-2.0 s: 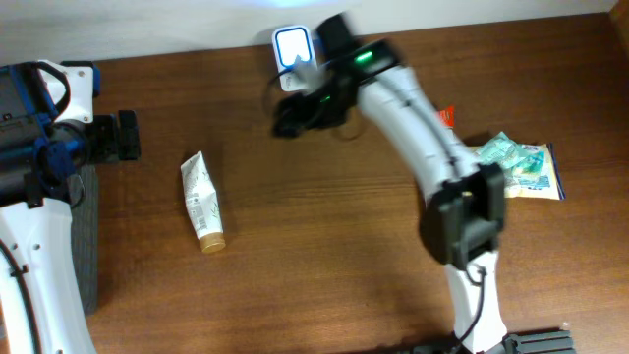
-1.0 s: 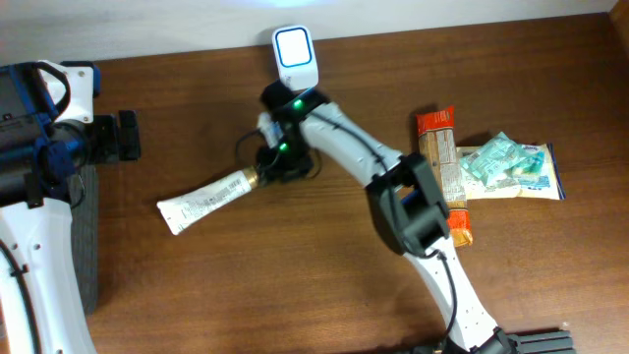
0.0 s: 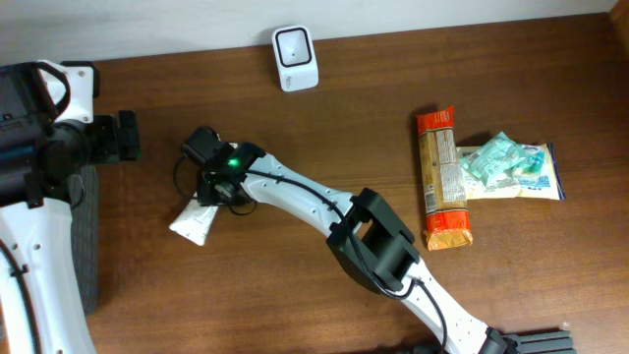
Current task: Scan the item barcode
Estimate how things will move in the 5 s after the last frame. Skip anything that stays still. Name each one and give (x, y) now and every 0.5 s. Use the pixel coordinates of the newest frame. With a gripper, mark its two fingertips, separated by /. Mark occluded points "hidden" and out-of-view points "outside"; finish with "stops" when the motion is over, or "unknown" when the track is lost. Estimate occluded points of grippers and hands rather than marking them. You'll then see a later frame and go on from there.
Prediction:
white tube with gold cap: (210, 196) (231, 201) (265, 205) (263, 210) (274, 176) (285, 142) (294, 106) (303, 67) (311, 36) (312, 32) (421, 88)
right gripper: (218, 203)/(200, 191) (235, 197)/(225, 185) (251, 204)/(268, 193) (246, 187)/(262, 182) (263, 169)/(277, 157) (279, 151)/(292, 132) (291, 119)/(301, 98) (299, 79)/(306, 59) (306, 46)/(311, 28) (311, 43)/(314, 25) (417, 112)/(440, 106)

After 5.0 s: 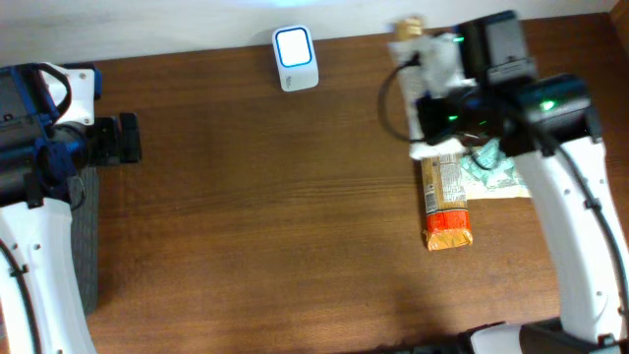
white tube with gold cap: (421, 88) (473, 164) stops
left gripper: (133, 118)/(136, 157) (133, 118)/(136, 157) (133, 118)/(136, 157) (133, 118)/(136, 157) (133, 118)/(136, 157) (137, 121)/(140, 161) (160, 137)/(159, 178) (139, 196)/(183, 207) (133, 231)/(197, 227) (138, 235)/(200, 232) (138, 235)/(200, 232)
right gripper: (417, 112)/(440, 106) (466, 174)/(482, 168) (484, 196)/(478, 149) (503, 227)/(511, 169) (437, 200)/(498, 187) (427, 211)/(482, 195) stops

